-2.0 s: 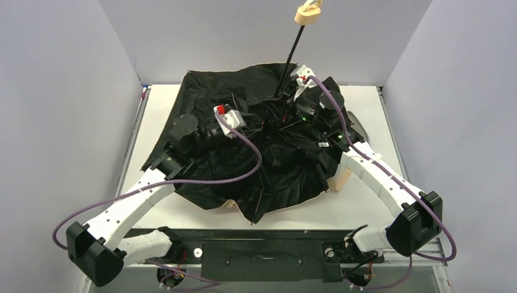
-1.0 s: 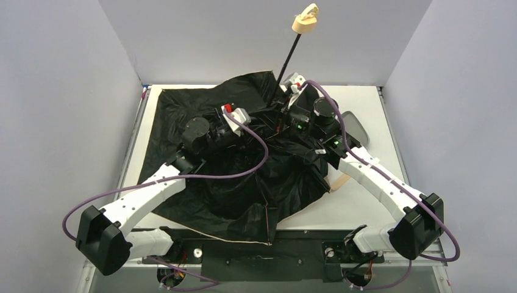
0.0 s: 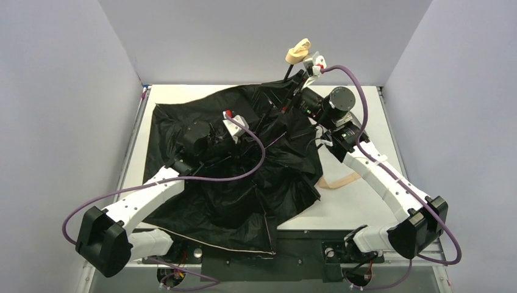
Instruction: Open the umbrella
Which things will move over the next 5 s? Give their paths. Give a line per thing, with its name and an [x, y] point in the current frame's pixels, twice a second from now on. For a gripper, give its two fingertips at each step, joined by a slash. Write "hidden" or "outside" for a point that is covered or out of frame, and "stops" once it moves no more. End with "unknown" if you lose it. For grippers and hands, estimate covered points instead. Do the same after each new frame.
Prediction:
beige umbrella with black lining: [236, 159] [240, 162] [240, 158] [233, 151] [232, 144] [219, 134] [194, 114] [179, 98] [184, 88] [193, 85] [198, 85]
left gripper: [254, 142]/[252, 134] [266, 136]/[264, 128] [267, 134]/[265, 125] [256, 131]/[253, 123] [252, 128]/[250, 121] [243, 123]/[239, 116] [227, 108]/[221, 101] [218, 98]/[210, 92] [221, 99]/[212, 92] stops
right gripper: [263, 86]/[269, 94] [263, 85]/[269, 93] [260, 83]/[267, 92] [258, 76]/[264, 84] [256, 74]/[263, 83] [259, 77]/[266, 85] [284, 95]/[289, 106] [297, 107]/[304, 120] [287, 106]/[301, 120] [265, 151]/[285, 155] [255, 158]/[272, 157]

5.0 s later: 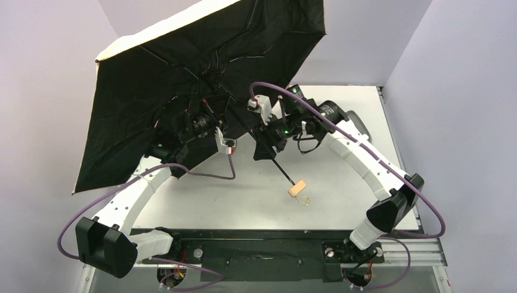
beige umbrella with black lining: [198, 85] [212, 75] [237, 62] [270, 48] [302, 33] [326, 44] [339, 62] [327, 58] [323, 53] stops
left gripper: [223, 102]/[212, 96] [228, 103]/[218, 96] [241, 107]/[232, 99] [260, 113]/[252, 105] [280, 119]/[272, 110] [276, 126]/[269, 120] [276, 143]/[271, 138] [279, 143]/[274, 138] [278, 143]/[273, 137] [276, 142]/[271, 137] [274, 145]/[269, 140]
right gripper: [254, 159]/[271, 157] [247, 135]/[254, 131] [248, 114]/[252, 112] [254, 94]/[259, 97] [260, 75]/[267, 82] [263, 78]/[271, 82] [302, 65]/[309, 61] [300, 70]/[308, 64] [298, 70]/[306, 64] [299, 64]/[306, 58] [305, 55]/[314, 49]

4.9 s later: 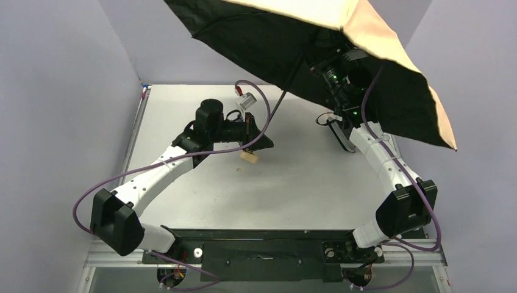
beige umbrella with black lining: [323, 55] [325, 55] [327, 55] [333, 57] [334, 63] [325, 62] [323, 67] [331, 84] [328, 86] [323, 84] [318, 77]
left gripper: [274, 146]/[269, 140] [273, 143]/[268, 138] [271, 142]/[266, 136] [273, 141]/[267, 135] [276, 147]/[271, 140] [277, 141]/[272, 134] [275, 147]/[270, 141] [270, 160]/[266, 154] [267, 165]/[263, 158] [263, 168]/[259, 161] [261, 162]/[257, 157]
right gripper: [305, 55]/[313, 49] [306, 52]/[314, 47] [307, 53]/[315, 48] [314, 54]/[322, 49] [318, 75]/[326, 68] [302, 107]/[314, 121] [324, 92]/[338, 98] [321, 83]/[334, 81] [313, 84]/[327, 83] [310, 84]/[325, 83] [307, 75]/[321, 74]

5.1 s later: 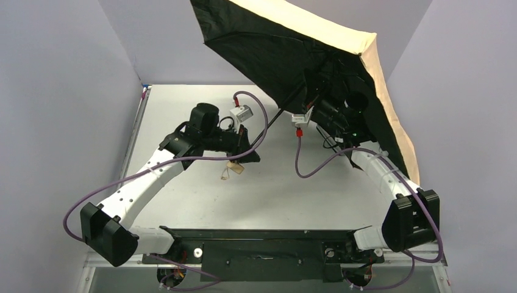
beige umbrella with black lining: [317, 75] [313, 71] [307, 69] [303, 65] [307, 63] [311, 62] [313, 71] [292, 67] [194, 41] [176, 57] [195, 71]
grey zippered umbrella case: [338, 135] [333, 134] [325, 132] [320, 128] [316, 125] [313, 122] [312, 123] [308, 125] stops
left gripper: [260, 160]/[256, 155] [255, 159]/[250, 153] [251, 154]/[246, 147] [250, 147]/[244, 141] [252, 142]/[246, 136] [254, 140]/[249, 133] [258, 152]/[252, 145] [255, 151]/[250, 145] [221, 130]/[213, 128] [203, 141]/[193, 138] [210, 149]/[201, 146]
right gripper: [305, 71]/[320, 71] [302, 67]/[318, 67] [301, 63]/[316, 63] [299, 55]/[314, 55] [303, 52]/[318, 52] [307, 50]/[321, 52] [311, 59]/[325, 63] [304, 75]/[318, 82] [305, 89]/[325, 105] [312, 94]/[329, 109] [317, 99]/[334, 113]

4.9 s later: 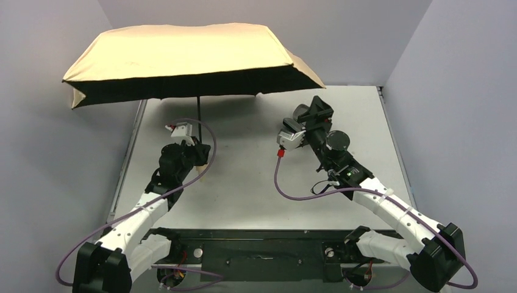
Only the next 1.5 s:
beige umbrella with black lining: [194, 69] [201, 84] [209, 99] [216, 115]
left gripper: [210, 147]/[201, 145] [208, 161]/[197, 156] [205, 175]/[193, 166] [203, 188]/[189, 177]
right gripper: [317, 96]/[333, 111] [320, 113]/[340, 127] [324, 131]/[347, 143] [328, 148]/[354, 158]

